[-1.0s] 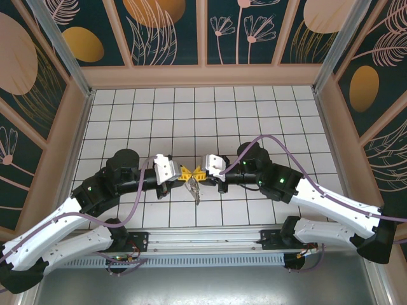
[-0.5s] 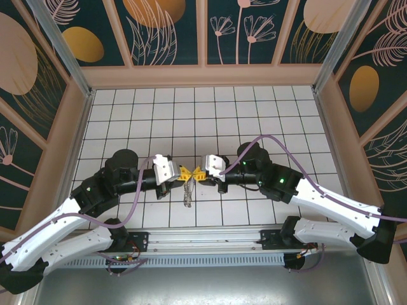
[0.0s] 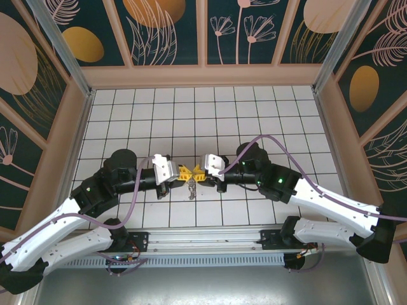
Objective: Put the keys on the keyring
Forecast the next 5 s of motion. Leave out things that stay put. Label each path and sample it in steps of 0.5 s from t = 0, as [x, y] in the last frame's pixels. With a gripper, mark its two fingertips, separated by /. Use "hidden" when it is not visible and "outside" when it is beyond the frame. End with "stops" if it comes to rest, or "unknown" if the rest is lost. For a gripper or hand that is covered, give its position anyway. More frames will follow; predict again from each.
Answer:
metal key organizer with rings: [192, 186] [192, 190] [189, 188] [190, 187] [192, 188] [192, 188] [192, 188] [193, 179] [193, 165] [190, 135] [184, 137]
robot's left gripper: [192, 174]/[192, 174] [192, 174]/[192, 174] [191, 174]/[191, 174] [191, 174]/[191, 174] [190, 174]/[190, 174] [190, 174]/[190, 174] [192, 175]/[192, 175] [191, 170]/[193, 179] [176, 155]/[192, 174] [151, 157]/[172, 168] [148, 155]/[170, 166]
robot's right gripper: [193, 176]/[194, 172] [197, 184]/[199, 173] [194, 187]/[195, 174] [192, 184]/[192, 175] [192, 179]/[192, 176] [197, 175]/[197, 175] [196, 174]/[196, 174] [196, 171]/[196, 170] [199, 150]/[199, 149] [187, 122]/[187, 121] [192, 138]/[192, 137]

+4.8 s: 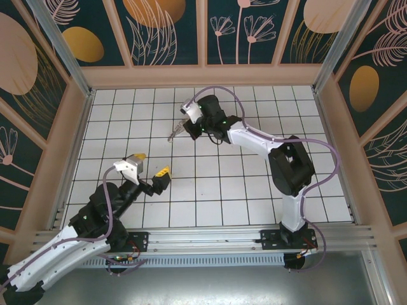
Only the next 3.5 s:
metal key organizer with rings: [180, 129] [190, 149] [193, 154] stops
robot's left gripper: [146, 155]/[168, 166] [157, 154]/[178, 165] [156, 152]/[178, 162] [140, 145]/[165, 146] [109, 146]/[133, 138] [101, 142]/[124, 134] stops
robot's right gripper: [185, 125]/[186, 125] [203, 161]/[204, 160] [205, 168]/[220, 160] [238, 133]/[259, 129] [263, 141]/[285, 141] [271, 140]/[293, 140] [274, 136]/[296, 139] [273, 137]/[295, 139]

